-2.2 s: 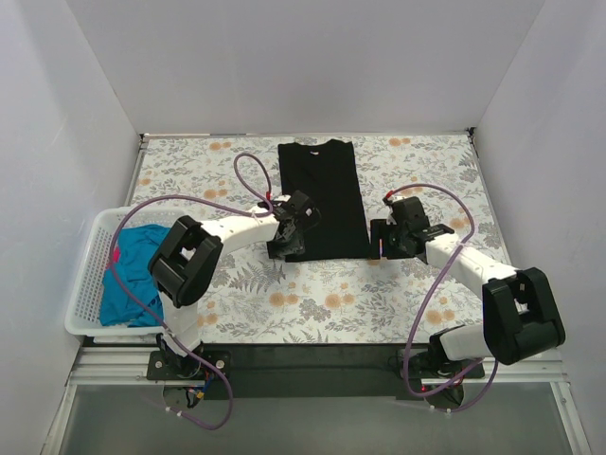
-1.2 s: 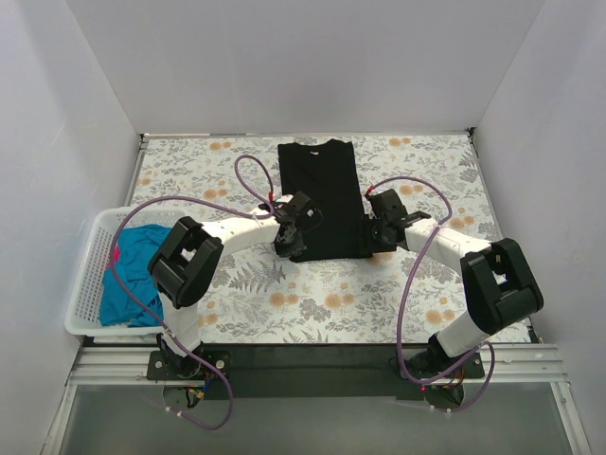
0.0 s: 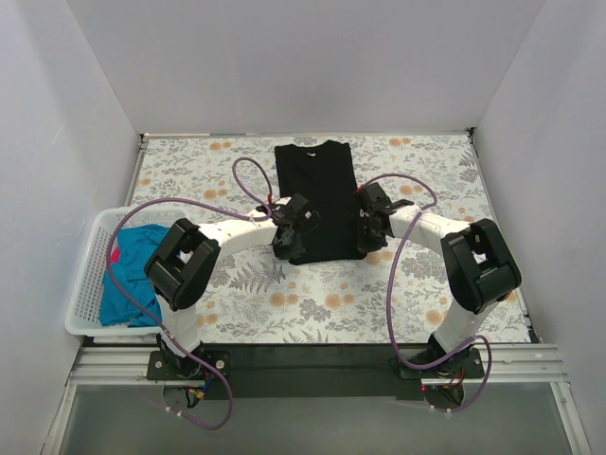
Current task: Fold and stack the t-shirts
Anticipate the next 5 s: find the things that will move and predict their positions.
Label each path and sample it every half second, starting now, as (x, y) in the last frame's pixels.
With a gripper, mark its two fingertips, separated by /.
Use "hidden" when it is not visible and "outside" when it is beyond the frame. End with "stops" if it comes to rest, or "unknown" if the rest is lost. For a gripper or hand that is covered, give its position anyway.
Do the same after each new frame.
black t-shirt: (320, 202) (313, 224) (306, 245) (307, 235) (305, 227) (305, 223) (304, 222) (304, 220) (305, 218) stops
robot's left gripper: (292, 260)/(294, 259) (279, 333)/(282, 333) (276, 312)/(279, 311) (268, 260)/(271, 259) (263, 232)/(265, 231) (263, 216)/(265, 215) (260, 216)/(263, 215) (260, 217)/(262, 215) (262, 210)/(264, 209) (265, 207)/(267, 206) (259, 209)/(269, 204)
robot's right gripper: (361, 252)/(361, 252) (365, 326)/(365, 326) (357, 299)/(357, 299) (352, 248)/(352, 248) (346, 218)/(346, 218) (339, 197)/(339, 197) (332, 195)/(332, 195) (331, 201)/(331, 201) (335, 196)/(335, 196) (338, 197)/(338, 197) (339, 195)/(344, 194)

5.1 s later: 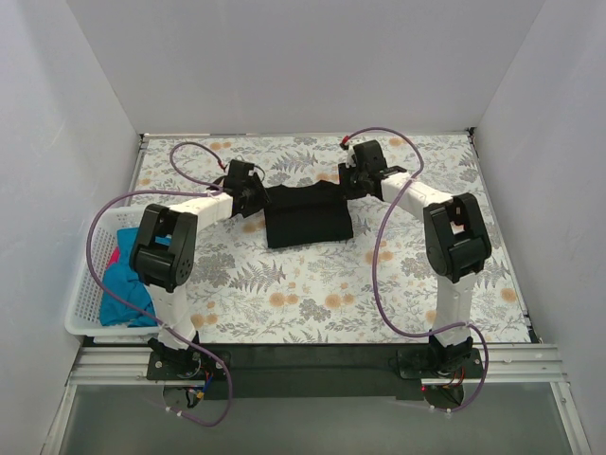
black t-shirt: (308, 215) (309, 214) (309, 214) (309, 206) (309, 204) (309, 204) (304, 219) (301, 228) stops
robot's left gripper: (257, 209)/(269, 203) (266, 196)/(277, 191) (278, 210)/(283, 209) (281, 188)/(293, 183) (270, 193)/(289, 185) (271, 220)/(283, 213) (275, 251)/(280, 248) (270, 215)/(277, 209) (267, 207)/(271, 203) (264, 205)/(270, 198) (269, 203)/(278, 196)
robot's right gripper: (340, 195)/(345, 193) (338, 193)/(344, 192) (327, 206)/(332, 205) (343, 178)/(348, 179) (338, 185)/(342, 186) (335, 220)/(337, 222) (340, 235)/(342, 236) (321, 189)/(323, 189) (309, 190)/(311, 191) (319, 186)/(321, 187) (323, 192)/(325, 193)

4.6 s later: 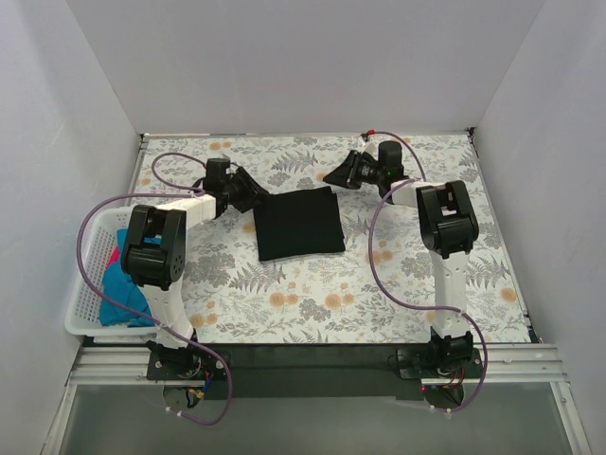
robot's left gripper: (260, 201)/(268, 193) (279, 220)/(286, 214) (263, 228)/(277, 217) (220, 219)/(249, 206) (221, 229)/(249, 217) (279, 225)/(282, 223) (273, 251)/(274, 250) (273, 185)/(274, 183) (272, 201)/(273, 199) (243, 164)/(258, 152) (213, 222)/(241, 206)
robot's right gripper: (323, 179)/(325, 180) (323, 207)/(325, 209) (331, 208)/(333, 210) (285, 238)/(287, 239) (289, 237)/(291, 238) (309, 230)/(310, 231) (322, 241)/(322, 242) (309, 177)/(310, 178) (321, 192)/(322, 194) (322, 180)/(330, 180) (267, 254)/(279, 240)

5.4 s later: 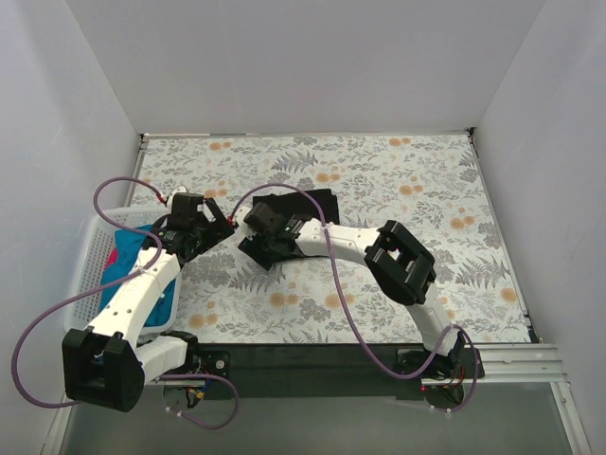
black t-shirt: (297, 226) (298, 223) (304, 216) (305, 217) (283, 201) (242, 184) (201, 177) (171, 175) (165, 175) stops
robot's left gripper: (203, 247)/(231, 230) (206, 254)/(233, 236) (243, 247)/(264, 225) (269, 242)/(283, 223) (263, 213)/(265, 212) (208, 176)/(211, 176) (170, 161)/(172, 162) (128, 161)/(141, 166) (158, 155)/(182, 150) (172, 144)/(201, 133) (136, 213)/(170, 198)
robot's right gripper: (261, 263)/(271, 248) (272, 251)/(272, 251) (288, 244)/(288, 244) (285, 245)/(285, 245) (284, 248)/(291, 242) (308, 267)/(329, 250) (332, 275)/(357, 260) (334, 273)/(360, 260) (344, 260)/(373, 248) (389, 224)/(425, 219) (433, 223)/(472, 223)

